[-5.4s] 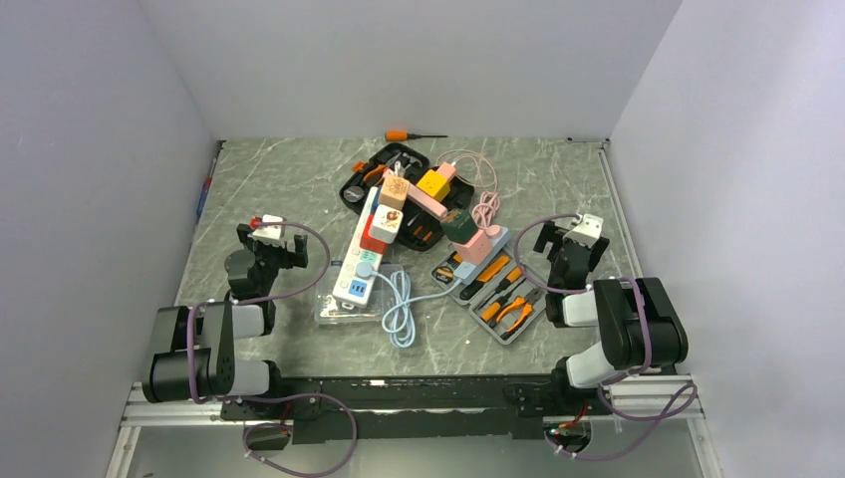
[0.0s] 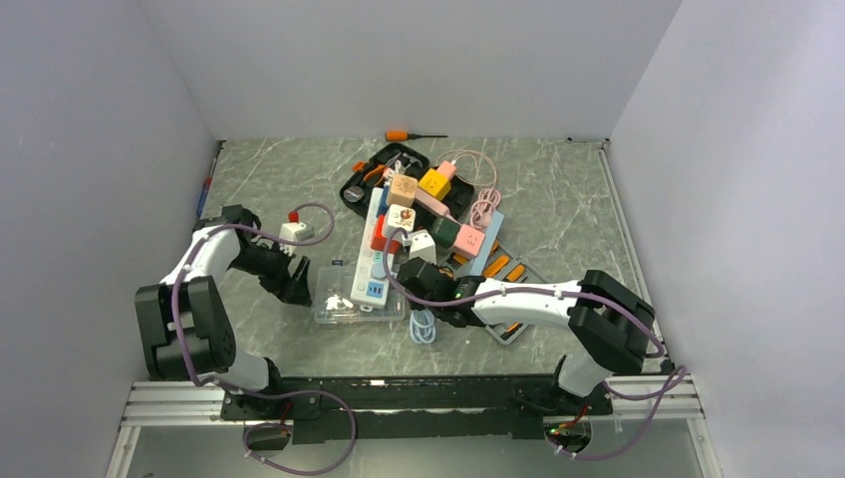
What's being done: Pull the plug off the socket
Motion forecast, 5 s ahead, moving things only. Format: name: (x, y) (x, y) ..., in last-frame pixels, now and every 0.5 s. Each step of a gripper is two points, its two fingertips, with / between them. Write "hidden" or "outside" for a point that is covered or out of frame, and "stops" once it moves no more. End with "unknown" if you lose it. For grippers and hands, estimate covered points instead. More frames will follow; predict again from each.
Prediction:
clear plastic parts box: (359, 294) (349, 295) (338, 295) (328, 295) (318, 296) (307, 296) (297, 297) (287, 297) (277, 297) (266, 298) (256, 298)
robot's left gripper: (294, 288)/(311, 302) (310, 291)/(319, 297) (314, 290)/(318, 293) (311, 293)/(318, 300) (308, 302)/(312, 306) (310, 289)/(315, 294) (316, 293)/(316, 293) (289, 296)/(289, 296) (227, 311)/(227, 311) (210, 262)/(238, 282) (295, 290)/(313, 317)

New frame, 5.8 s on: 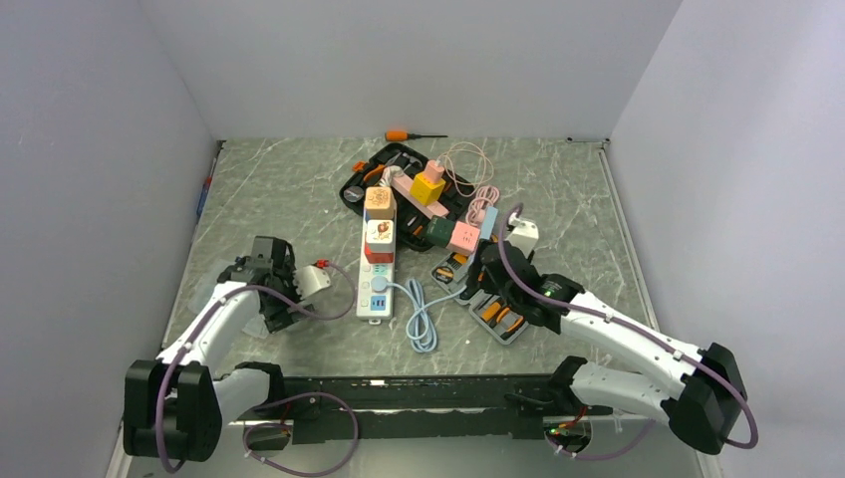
grey case of orange tools: (488, 288) (497, 288) (505, 288) (513, 287) (521, 287) (529, 287) (537, 287) (545, 287) (553, 287) (561, 287) (569, 287)
robot's left gripper: (266, 288)/(281, 322) (322, 248)/(337, 282) (398, 269)/(400, 306) (434, 288)/(435, 323) (436, 291)/(438, 314) (431, 290)/(433, 311) (427, 285)/(430, 309) (417, 267)/(423, 294) (412, 261)/(418, 289) (391, 218)/(404, 247) (393, 166)/(413, 195)
robot's right gripper: (471, 267)/(498, 273) (513, 262)/(533, 274) (522, 260)/(539, 273) (532, 262)/(545, 275) (548, 265)/(557, 277) (590, 286)/(593, 294) (542, 235)/(557, 253) (496, 237)/(508, 246) (510, 233)/(519, 242) (540, 231)/(551, 243) (497, 154)/(514, 167)

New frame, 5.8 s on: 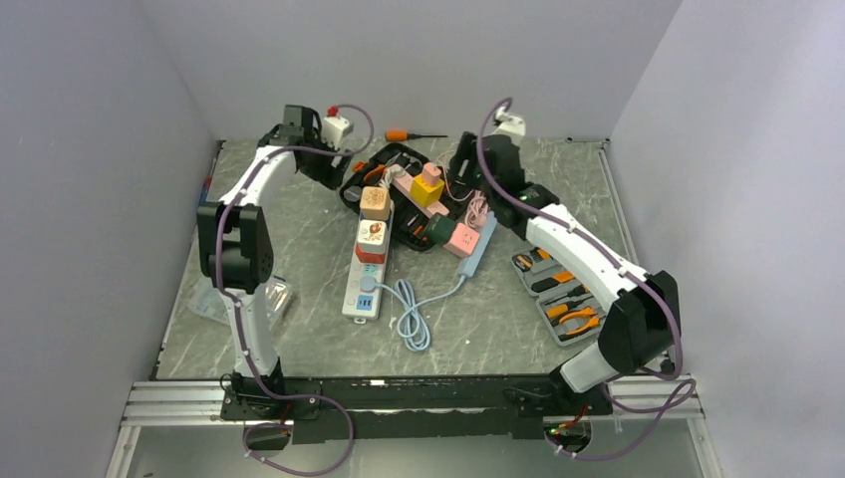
black open tool case: (407, 195) (407, 195) (407, 195) (407, 195) (407, 195) (407, 195) (395, 194) (373, 192) (351, 189) (329, 187) (317, 187)
robot's left gripper: (316, 168)/(341, 184) (327, 187)/(349, 200) (327, 189)/(349, 203) (323, 188)/(345, 202) (318, 181)/(341, 195) (318, 174)/(341, 188) (321, 175)/(344, 189) (342, 167)/(363, 182) (345, 171)/(364, 188) (276, 175)/(300, 189) (206, 195)/(236, 207)
robot's right gripper: (454, 161)/(482, 169) (421, 206)/(450, 200) (434, 188)/(468, 185) (410, 207)/(441, 203) (413, 189)/(444, 188) (412, 192)/(441, 186) (413, 193)/(436, 188) (424, 199)/(447, 194) (430, 199)/(453, 195) stops

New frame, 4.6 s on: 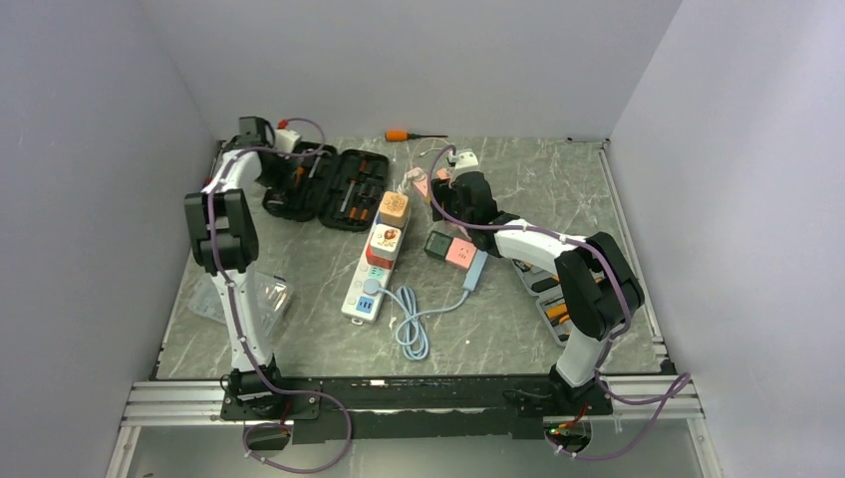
coiled light blue cable: (411, 324) (410, 321) (410, 319) (410, 316) (410, 314) (409, 312) (409, 312) (412, 313) (429, 326) (433, 328) (427, 324)
black open tool case: (326, 186) (315, 187) (304, 188) (293, 189) (281, 191) (272, 191) stops
pink power strip with yellow cube: (432, 193) (431, 193) (431, 193) (430, 194) (430, 194) (429, 194) (429, 194) (429, 195) (425, 202) stops
robot's left gripper: (258, 178)/(283, 192) (210, 192)/(241, 204) (288, 162)/(314, 182) (318, 207)/(337, 231) (303, 199)/(327, 220) (291, 162)/(324, 185) (276, 209)/(310, 230) (287, 231)/(318, 255) (321, 279)/(337, 317) (350, 296)/(349, 335) (358, 291)/(356, 326)
robot's right gripper: (433, 201)/(457, 196) (432, 200)/(455, 196) (418, 188)/(440, 183) (417, 191)/(439, 187) (425, 175)/(462, 173) (395, 277)/(428, 258) (389, 285)/(416, 267) (392, 282)/(404, 274) (404, 297)/(408, 295) (395, 295)/(399, 292) (392, 293)/(396, 290)

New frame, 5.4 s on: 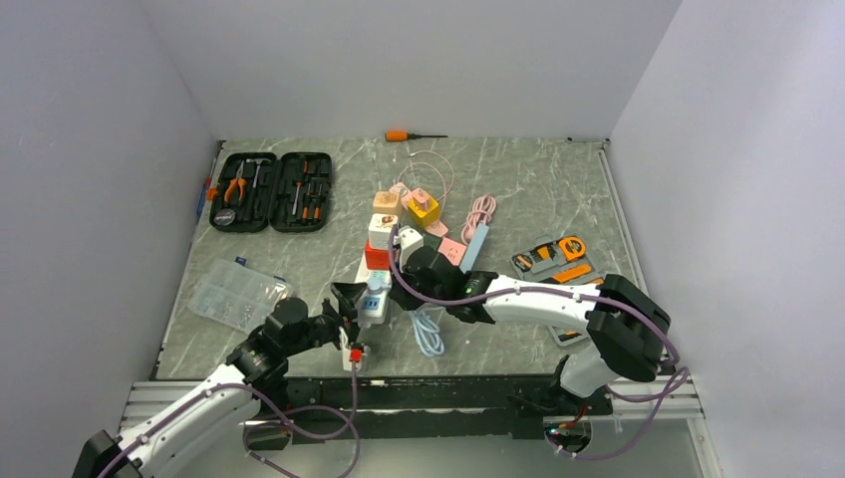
white power strip with cube adapters: (379, 264) (379, 259) (379, 259) (375, 259) (374, 259) (374, 261) (373, 264) (370, 272) stops
round light blue plug: (378, 281) (378, 275) (378, 272) hidden hidden hidden (376, 280) hidden (400, 308) stops
coiled light blue cable: (424, 324) (419, 321) (416, 322) (412, 325) (413, 326) (416, 326) (421, 332) (431, 347) (436, 354) stops
robot's left gripper: (367, 285)/(366, 314) (367, 286)/(368, 297) (367, 285)/(365, 295) (365, 287)/(362, 297) (363, 286)/(361, 296) (362, 294)/(357, 304) (366, 290)/(361, 303) (358, 304)/(352, 337) (357, 307)/(354, 347) (371, 264)/(378, 309) (385, 234)/(395, 280)
robot's right gripper: (389, 294)/(393, 291) (390, 292)/(409, 279) (390, 292)/(414, 271) (390, 282)/(403, 269) (391, 276)/(393, 274) (403, 256)/(405, 255) (411, 286)/(413, 285) (414, 317)/(418, 314) (411, 313)/(439, 294) (449, 260)/(487, 259) (452, 282)/(489, 282)

